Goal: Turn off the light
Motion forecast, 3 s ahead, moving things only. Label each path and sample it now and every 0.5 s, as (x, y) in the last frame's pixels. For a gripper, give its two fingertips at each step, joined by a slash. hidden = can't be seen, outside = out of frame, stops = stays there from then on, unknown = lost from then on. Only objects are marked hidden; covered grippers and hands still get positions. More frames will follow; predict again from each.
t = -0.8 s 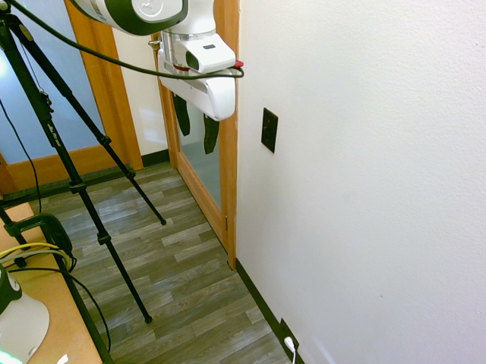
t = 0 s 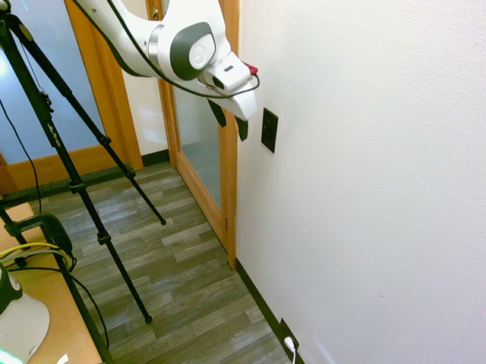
robot gripper: (223, 127)/(243, 140) (238, 125)/(256, 137) (252, 123)/(268, 134) (261, 125)/(271, 132) (266, 128)/(268, 130) (266, 135)/(267, 136) (263, 137)/(265, 139)

